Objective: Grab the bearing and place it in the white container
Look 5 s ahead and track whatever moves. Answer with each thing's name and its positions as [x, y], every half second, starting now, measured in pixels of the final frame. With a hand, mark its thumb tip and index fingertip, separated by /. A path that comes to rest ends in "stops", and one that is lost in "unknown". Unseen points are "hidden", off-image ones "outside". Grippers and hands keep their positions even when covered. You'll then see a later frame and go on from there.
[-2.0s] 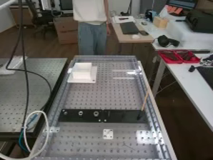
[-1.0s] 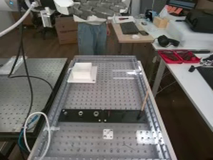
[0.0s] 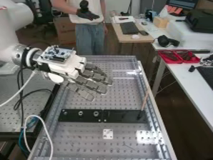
five-fingered robot hand: [82, 92]/[94, 100] [85, 103]/[96, 113] [89, 114]/[99, 126] [91, 123]/[101, 137] [92, 124]/[101, 138] [93, 124]/[102, 139] [94, 122]/[104, 135] [94, 122]/[103, 137] [94, 123]/[102, 138] stops
human hand in black glove on the left: [92, 20]/[99, 17] [93, 22]/[100, 22] [94, 25]/[101, 28] [95, 27]/[102, 32] [95, 28]/[102, 33] [95, 29]/[102, 33] [95, 28]/[102, 33] [95, 29]/[102, 34] stops

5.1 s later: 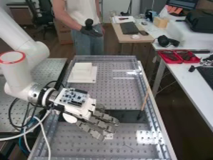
five-fingered robot hand: [95, 123]/[103, 139] [95, 122]/[105, 138] [95, 121]/[106, 136] [94, 114]/[106, 128] [91, 88]/[102, 96] [89, 71]/[99, 76] [87, 60]/[97, 64] [86, 61]/[94, 64] [84, 64]/[92, 67] [83, 66]/[91, 69] [83, 61]/[93, 65]
human hand in black glove on the left: [96, 30]/[103, 35] [96, 29]/[103, 33] [96, 27]/[103, 31] [95, 24]/[102, 28] [90, 15]/[97, 18] [88, 11]/[94, 13] [86, 10]/[93, 12] [86, 12]/[92, 14] [85, 15]/[91, 18] [85, 15]/[91, 18] [87, 8]/[93, 10]
bare human hand on the right: [102, 33]/[103, 36] [102, 33]/[103, 36] [102, 33]/[103, 36] [101, 33]/[103, 37] [100, 33]/[101, 36] [99, 32]/[101, 35] [99, 30]/[101, 33] [99, 29]/[101, 32] [99, 29]/[100, 32] [99, 29]/[100, 32] [107, 28]/[110, 29]

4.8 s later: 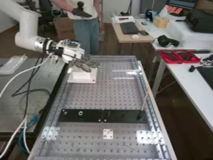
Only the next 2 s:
five-fingered robot hand: [82, 67]/[91, 71] [86, 53]/[96, 56] [88, 41]/[99, 44] [90, 30]/[103, 32] [92, 19]/[106, 21]
human hand in black glove on the left: [86, 13]/[92, 16] [89, 1]/[95, 1] outside outside outside
bare human hand on the right: [100, 29]/[101, 32] [117, 26]/[123, 25] [114, 27]/[118, 27] [110, 29]/[114, 30] [107, 30]/[109, 33]

